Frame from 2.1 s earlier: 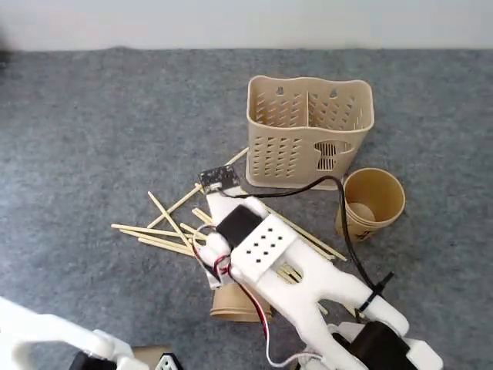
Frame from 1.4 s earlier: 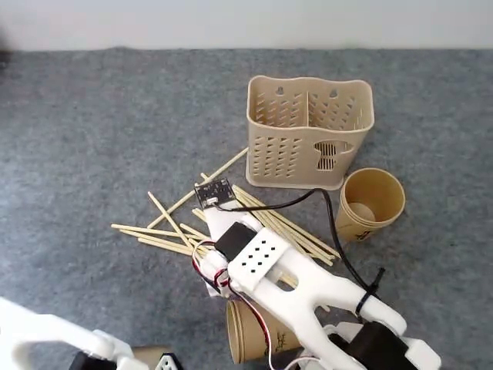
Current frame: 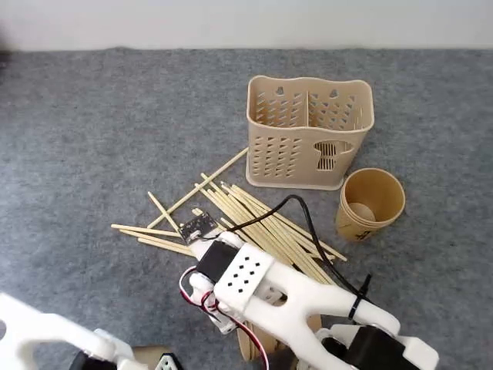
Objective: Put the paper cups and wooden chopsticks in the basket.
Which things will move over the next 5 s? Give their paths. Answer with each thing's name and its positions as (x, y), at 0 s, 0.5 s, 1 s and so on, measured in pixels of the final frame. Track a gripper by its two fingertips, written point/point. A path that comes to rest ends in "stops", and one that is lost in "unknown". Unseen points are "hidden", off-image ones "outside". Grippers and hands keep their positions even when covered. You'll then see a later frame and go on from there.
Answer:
short stack of paper cups: (277, 327) (276, 325) (268, 277) (303, 216) (361, 183) (369, 189) (369, 196) (369, 197) (369, 197) (370, 197) (375, 193)
right gripper: (240, 328)/(254, 319) (246, 318)/(256, 311) (273, 272)/(283, 269) (329, 220)/(338, 219) (385, 196)/(394, 197) (391, 200)/(400, 202) (387, 202)/(405, 205) (376, 206)/(402, 207) (364, 207)/(397, 205) (352, 207)/(393, 201) (347, 200)/(393, 193)

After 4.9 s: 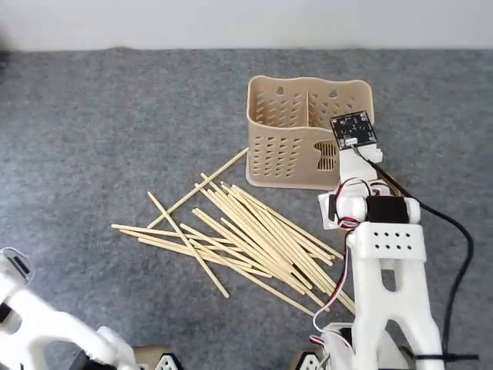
short stack of paper cups: (371, 197) (401, 152) (388, 98) (362, 81) (354, 86) (353, 96) (349, 100) (345, 101) stops
stack of brown paper cups: (370, 203) (397, 162) (383, 110) (358, 93) (350, 97) (349, 108) (345, 113) (341, 116) (337, 118) stops
small bundle of wooden chopsticks: (283, 224) (283, 224) (283, 224) (283, 224) (283, 224) (283, 224) (283, 224) (283, 224) (282, 223) (277, 222) (271, 221)
wooden chopstick: (273, 233) (273, 233) (273, 233) (273, 233) (273, 233) (273, 233) (273, 233) (273, 233) (274, 234) (275, 243) (277, 251)
right gripper: (343, 207)/(389, 199) (361, 155)/(416, 151) (343, 100)/(401, 97) (327, 90)/(377, 79) (324, 99)/(372, 81) (321, 108)/(375, 91) (310, 140)/(356, 126) (297, 178)/(331, 166) (285, 210)/(309, 200) (279, 220)/(296, 212) (274, 230)/(284, 223)

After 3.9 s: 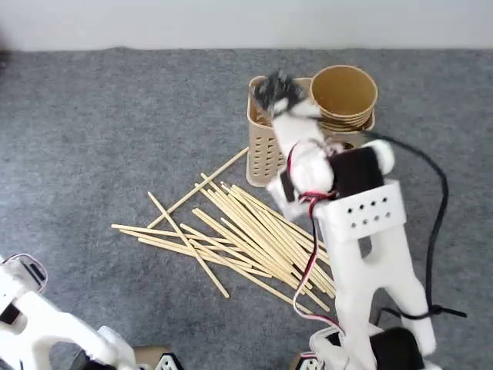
small bundle of wooden chopsticks: (283, 224) (278, 222) (272, 221) (267, 219) (255, 206) (234, 183) (223, 157) (243, 109) (263, 62) (266, 99) (267, 114)
wooden chopstick: (273, 233) (275, 241) (276, 249) (278, 254) (273, 250) (262, 245) (253, 246) (234, 252) (214, 257) stops
wooden chopstick: (312, 270) (309, 270) (306, 271) (304, 271) (298, 281) (277, 305) (253, 327) stops
right gripper: (287, 208)/(311, 197) (281, 218)/(299, 209) (275, 228)/(286, 221) (270, 231)/(278, 226) (260, 219)/(267, 214) (237, 195)/(244, 189) (221, 164)/(230, 158) (235, 104)/(245, 101) (250, 45)/(260, 43) (262, 59)/(273, 60) (272, 105)/(292, 104)

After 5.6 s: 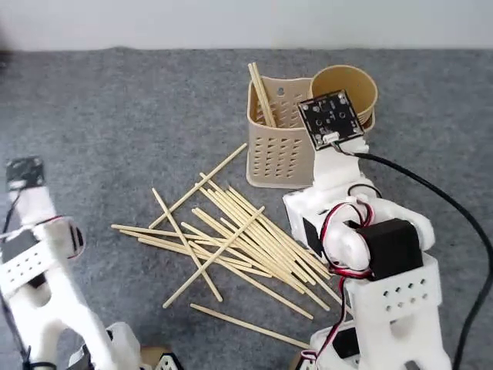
left gripper: (59, 235)/(49, 239) (91, 211)/(81, 214) (53, 226)/(45, 232) (42, 244)/(35, 250) (45, 249)/(37, 255) stops
right gripper: (297, 202)/(320, 194) (314, 217)/(336, 212) (279, 226)/(299, 218) (242, 221)/(264, 216) (225, 208)/(248, 207) (230, 214)/(253, 212) (226, 210)/(249, 209) (229, 217)/(251, 214) (220, 228)/(243, 221) (227, 252)/(247, 240) (237, 265)/(254, 251)

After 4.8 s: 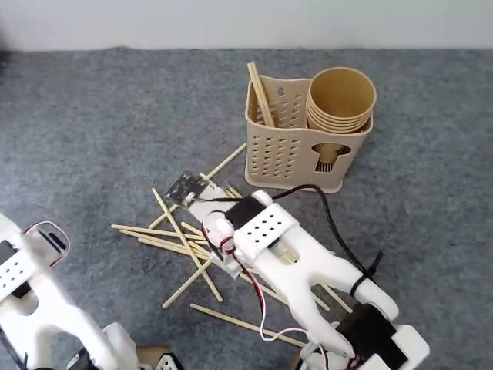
pair of wooden chopsticks: (262, 233) (255, 232) (249, 232) (245, 231) (242, 230) (240, 230) (241, 231) (242, 232) (243, 233) (243, 236) (243, 238)
wooden chopstick: (214, 257) (208, 255) (203, 253) (185, 248) (158, 239) (145, 236) stops
right gripper: (233, 268)/(251, 253) (242, 261)/(257, 248) (250, 254)/(263, 243) (254, 253)/(267, 241) (255, 255)/(270, 243) (252, 259)/(268, 245) (247, 257)/(263, 243) (243, 250)/(258, 237) (238, 243)/(253, 231) (237, 244)/(251, 232) (238, 245)/(250, 235)

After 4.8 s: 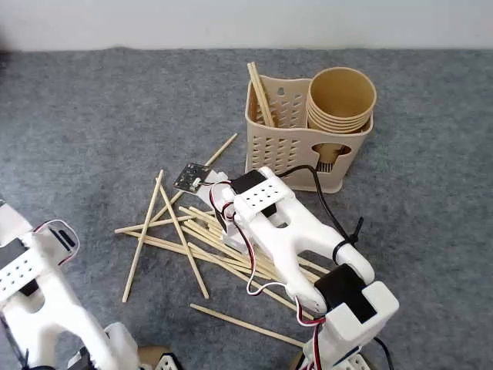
pair of wooden chopsticks: (243, 237) (242, 238) (242, 238) (239, 235) (225, 217) (219, 175) (248, 93) (288, 43) (293, 55) (288, 72) (277, 93)
right gripper: (237, 245)/(250, 234) (239, 244)/(249, 236) (240, 243)/(247, 237) (239, 240)/(245, 235) (233, 229)/(239, 223) (226, 189)/(234, 183) (242, 85)/(254, 80) (275, 13)/(290, 11) (285, 37)/(299, 35) (272, 90)/(286, 86) (244, 163)/(259, 156)

